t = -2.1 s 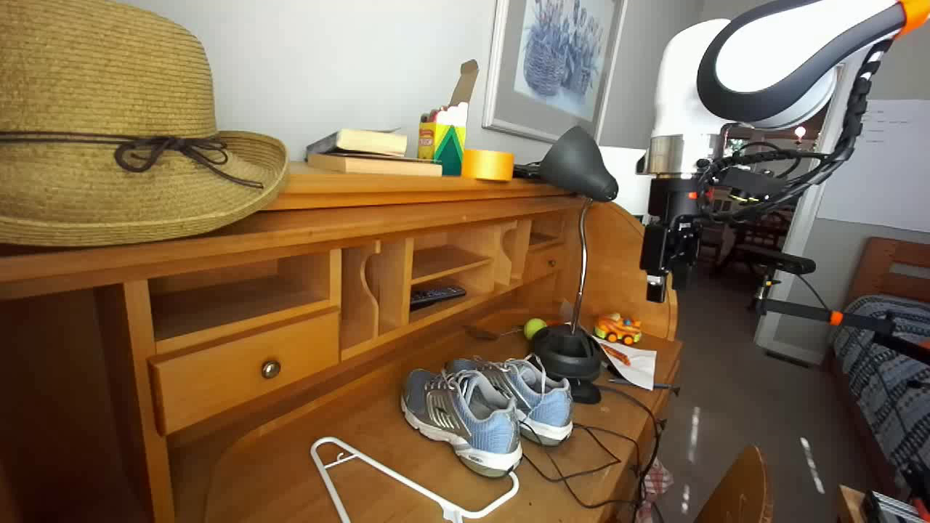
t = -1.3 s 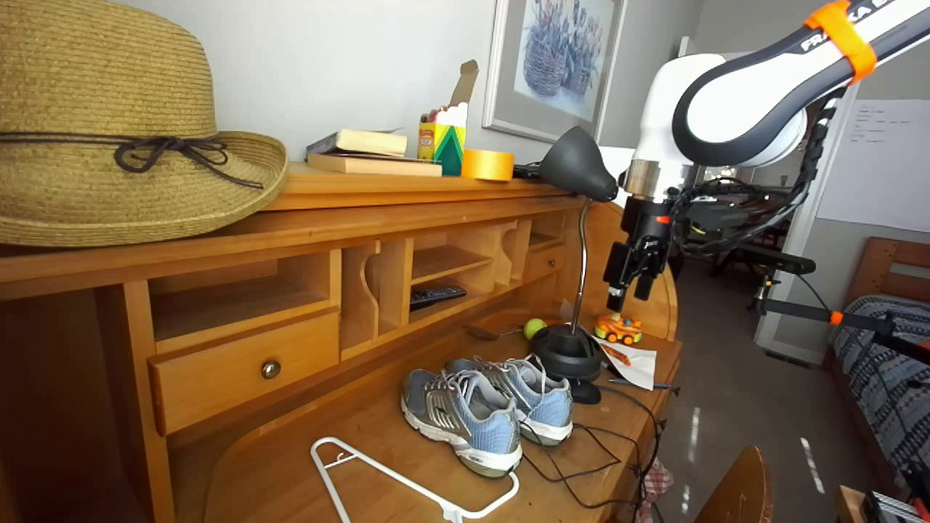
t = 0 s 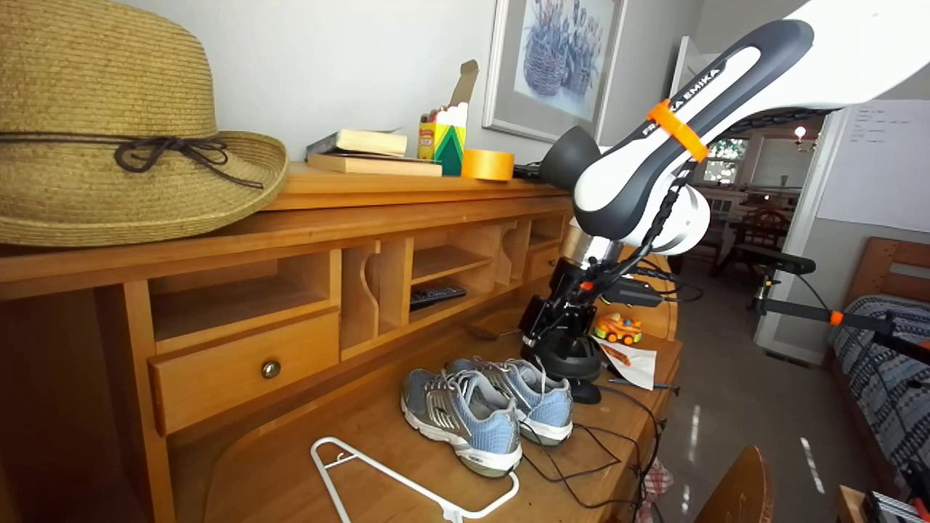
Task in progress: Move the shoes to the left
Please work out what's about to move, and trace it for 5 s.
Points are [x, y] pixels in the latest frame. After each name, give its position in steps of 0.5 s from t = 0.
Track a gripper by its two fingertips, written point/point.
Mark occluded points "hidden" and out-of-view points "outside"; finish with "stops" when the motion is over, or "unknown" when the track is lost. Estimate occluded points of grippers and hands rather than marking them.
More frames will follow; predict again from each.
blue and grey right sneaker: [513, 400] [513, 400] [513, 400] [514, 397] [521, 387] [525, 382] [517, 386] [508, 389] [510, 393] stops
gripper: [560, 357]/[528, 360] [550, 368]/[532, 370] [541, 374]/[540, 374] [511, 336]/[510, 336] [526, 308]/[525, 308] [539, 324]/[537, 324] [529, 324]/[528, 324] [513, 324]/[512, 323] [522, 337]/[520, 337] [530, 345]/[529, 345] [546, 347]/[536, 346]

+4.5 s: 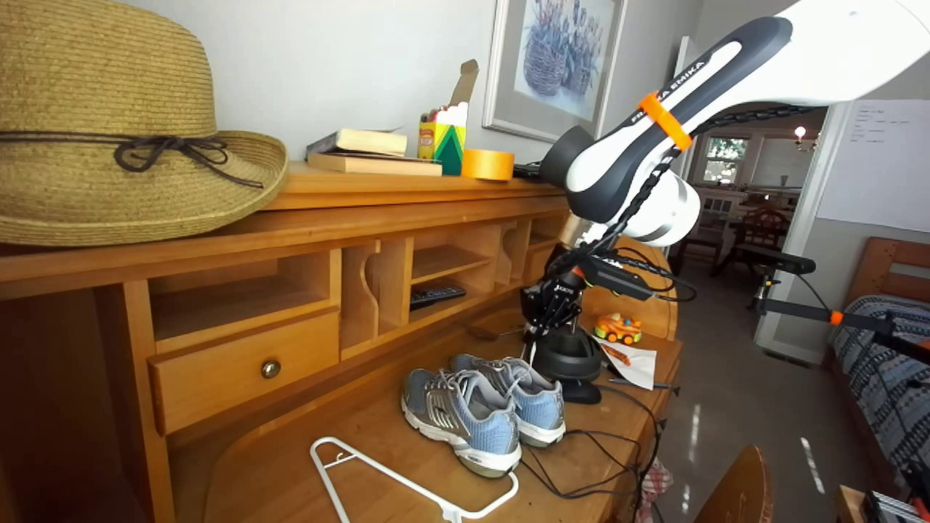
blue and grey right sneaker: [511, 397] [511, 397] [511, 397] [511, 397] [511, 397] [511, 397] [511, 397] [511, 397] [511, 397] [519, 400] [532, 403]
gripper: [530, 345]/[529, 345] [546, 348]/[536, 346] [547, 364]/[541, 364] [549, 376]/[538, 377] [544, 382]/[536, 383] [539, 388]/[534, 389] [533, 381]/[521, 382] [524, 377]/[522, 377] [521, 356]/[519, 356] [530, 330]/[528, 330] [542, 336]/[541, 336]

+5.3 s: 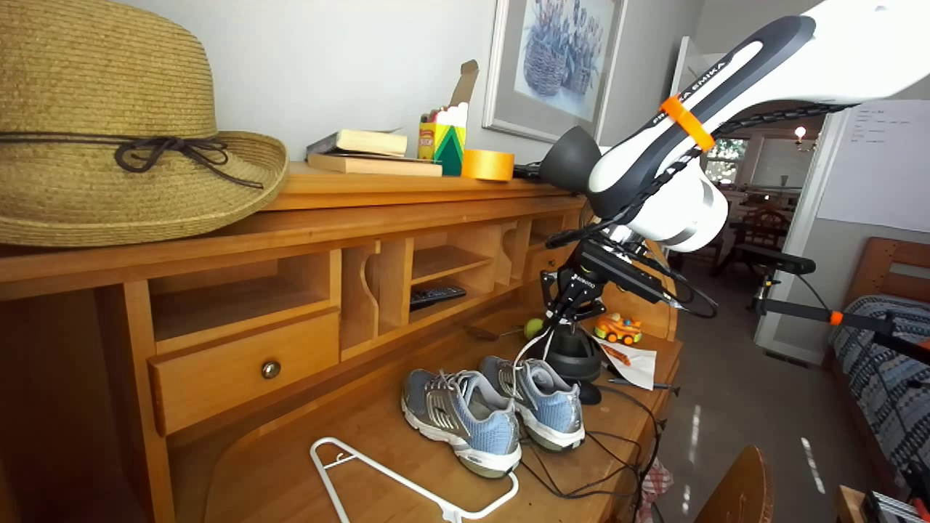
gripper: [548, 330]/[547, 329] [558, 340]/[547, 332] [555, 342]/[535, 325] [553, 322]/[517, 291] [547, 303]/[511, 274] [552, 338]/[509, 312] [562, 370]/[516, 351] [577, 376]/[534, 366] [575, 374]/[536, 369] [565, 377]/[527, 374] [556, 387]/[520, 384]

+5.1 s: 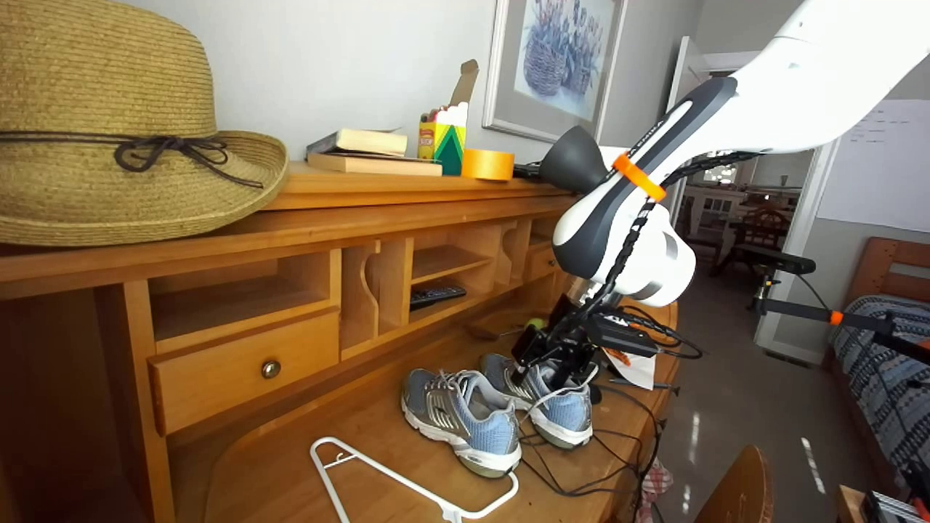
blue and grey left sneaker: [461, 421] [461, 421] [461, 421] [461, 421] [461, 421] [460, 419] [458, 416] [456, 413] [454, 402] [454, 372] [458, 364]
blue and grey right sneaker: [539, 400] [539, 400] [534, 398] [530, 398] [530, 398] [526, 400] [519, 400] [512, 401] [508, 393] [512, 366] [523, 360]
black wired mouse: [575, 391] [575, 391] [575, 391] [575, 391] [574, 391] [571, 391] [568, 391] [565, 391] [562, 392] [557, 396] [548, 408]
gripper: [554, 388]/[518, 384] [540, 389]/[505, 383] [528, 390]/[495, 380] [523, 394]/[491, 384] [522, 400]/[493, 394] [522, 411]/[500, 409] [514, 413]/[507, 413] [502, 413]/[495, 413] [498, 402]/[490, 404] [497, 370]/[488, 371] [504, 360]/[495, 360]

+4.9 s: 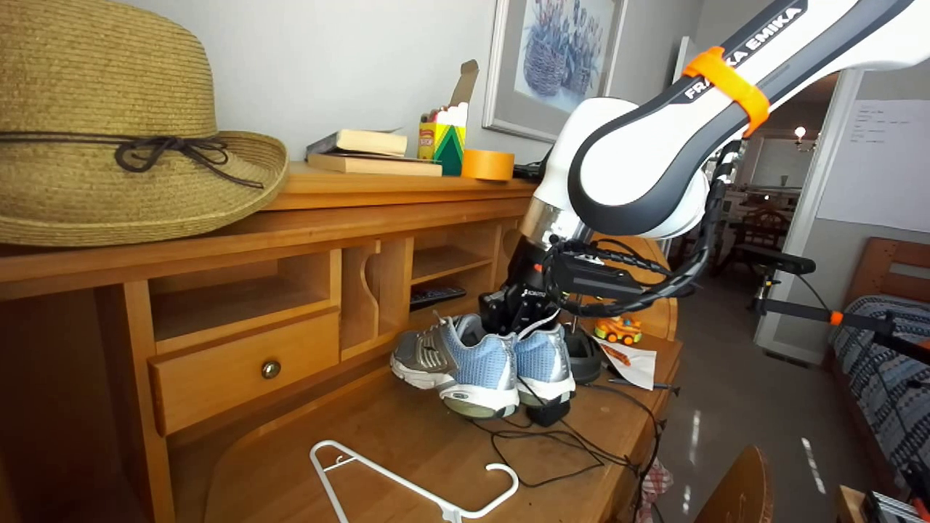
blue and grey left sneaker: [456, 365] [468, 362] [476, 359] [467, 328] [461, 352] [456, 391] [446, 430] [398, 470] [336, 501] [295, 510] [281, 512]
blue and grey right sneaker: [522, 360] [534, 357] [540, 352] [532, 324] [527, 343] [524, 374] [514, 406] [461, 440] [402, 464] [364, 476] [353, 475]
black wired mouse: [548, 408] [548, 408] [548, 408] [547, 412] hidden hidden hidden [542, 418] [534, 422] [525, 426] [523, 427]
white plastic hanger: [407, 503] [407, 503] [407, 503] [407, 503] [407, 503] [407, 503] [407, 503] [407, 503] [405, 503] [388, 505] [383, 506]
gripper: [502, 361]/[493, 361] [514, 356]/[506, 356] [521, 357]/[514, 358] [514, 322]/[506, 323] [514, 327]/[507, 327] [509, 357]/[502, 358] [505, 411]/[498, 414] [454, 441]/[447, 446] [395, 472]/[387, 479] [362, 490]/[352, 497] [361, 472]/[333, 493]

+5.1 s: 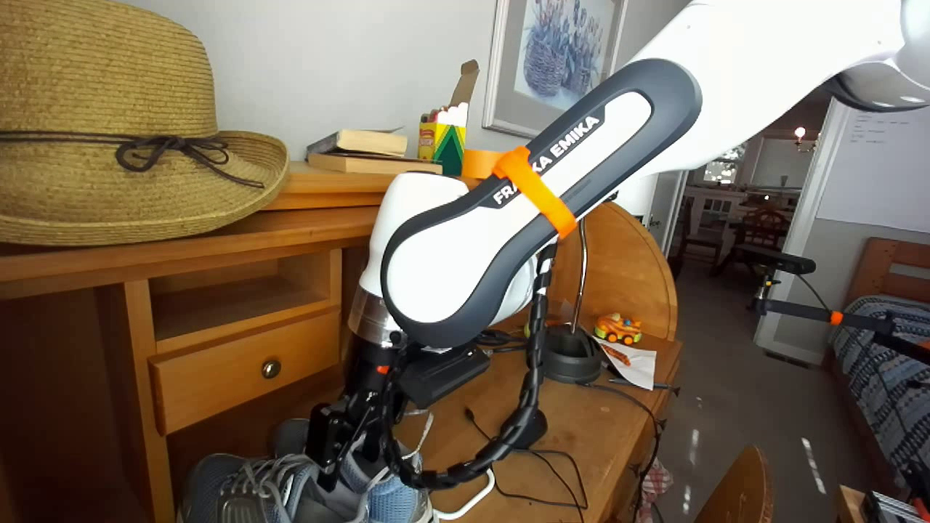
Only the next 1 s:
gripper: [368, 459]/[331, 485] [408, 405]/[354, 435] [458, 351]/[407, 376]

